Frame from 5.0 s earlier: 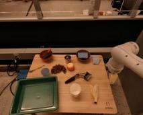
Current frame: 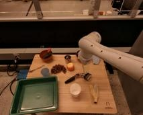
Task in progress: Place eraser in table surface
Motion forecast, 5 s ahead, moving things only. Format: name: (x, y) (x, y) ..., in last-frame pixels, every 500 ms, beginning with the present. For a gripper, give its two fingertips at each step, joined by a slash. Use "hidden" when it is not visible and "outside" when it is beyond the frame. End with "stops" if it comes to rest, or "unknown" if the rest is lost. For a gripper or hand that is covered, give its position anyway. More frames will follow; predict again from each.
robot's right gripper: (85, 74)/(78, 60) (79, 73)/(71, 60) (73, 71)/(65, 59) (69, 70)/(62, 60) (66, 68)/(60, 60) (66, 69)/(57, 58) (67, 68)/(57, 57) (64, 67)/(55, 56) (62, 66)/(53, 56) (62, 64)/(54, 54) (63, 62)/(56, 52)

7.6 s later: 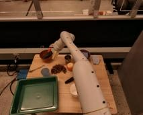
black eraser: (48, 55) (48, 55) (48, 56) (48, 56) (48, 56) (48, 57) (49, 57) (50, 58) (51, 58) (50, 57) (51, 56)
red-brown bowl: (46, 56) (46, 56) (47, 56) (47, 56) (47, 56) (47, 56) (48, 55) (49, 55) (51, 55) (50, 55) (49, 55)
pink-red utensil: (48, 52) (48, 52) (49, 53) (49, 53) (49, 53) (49, 53) (50, 54) (51, 55) (52, 55) hidden hidden
robot's right gripper: (52, 59)/(49, 48) (51, 60)/(49, 49) (51, 60)/(49, 51) (50, 58)/(49, 54) (50, 57)/(50, 56) (51, 57)/(51, 56) (52, 58)/(52, 57) (54, 58)/(53, 58) (56, 59)/(55, 58) (53, 58)/(53, 57) (53, 57)/(53, 56)

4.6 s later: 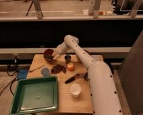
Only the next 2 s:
black eraser: (50, 57) (51, 56) (52, 54) (53, 53) (58, 50)
robot's right gripper: (53, 58)/(53, 57) (53, 56)/(53, 56) (54, 55)/(54, 54) (57, 54)/(57, 53) (64, 52)/(63, 51)

